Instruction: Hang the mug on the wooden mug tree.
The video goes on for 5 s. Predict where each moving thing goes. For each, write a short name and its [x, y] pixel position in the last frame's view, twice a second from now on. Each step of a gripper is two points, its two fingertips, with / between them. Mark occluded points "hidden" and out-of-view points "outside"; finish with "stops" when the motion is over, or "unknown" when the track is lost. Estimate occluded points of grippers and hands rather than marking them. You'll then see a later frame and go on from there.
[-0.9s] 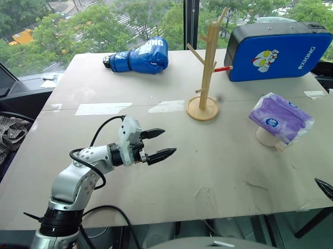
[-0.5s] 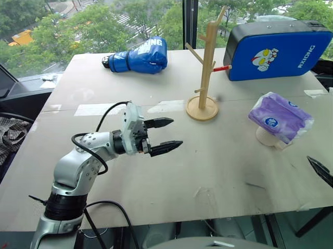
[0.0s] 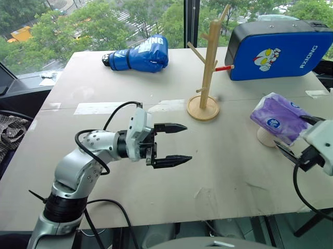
purple tissue pack: [281, 118] [282, 116] [301, 96] [332, 105] [321, 130] [321, 130] [321, 130] [319, 128] [313, 127] hidden hidden
pale pink mug: [278, 130] [278, 130] [278, 130] [278, 130] [278, 130] [278, 130] [280, 129] [281, 129] [257, 91] [224, 77] [217, 81]
left gripper: [187, 128]/[192, 157] [186, 126]/[192, 156] [186, 126]/[193, 155] [192, 113]/[200, 144] [188, 113]/[197, 142] [191, 120]/[197, 150] [192, 127]/[197, 158] [190, 126]/[198, 157] [162, 116]/[174, 140] [155, 119]/[170, 142] [154, 119]/[170, 139]
right gripper: [274, 141]/[299, 116] [278, 135]/[294, 121] [281, 131]/[289, 125] outside [315, 138]/[331, 130] [282, 146]/[307, 137] [289, 140]/[299, 137] [296, 132]/[302, 130] [273, 81]/[277, 78] [237, 62]/[240, 59] [237, 83]/[245, 74]

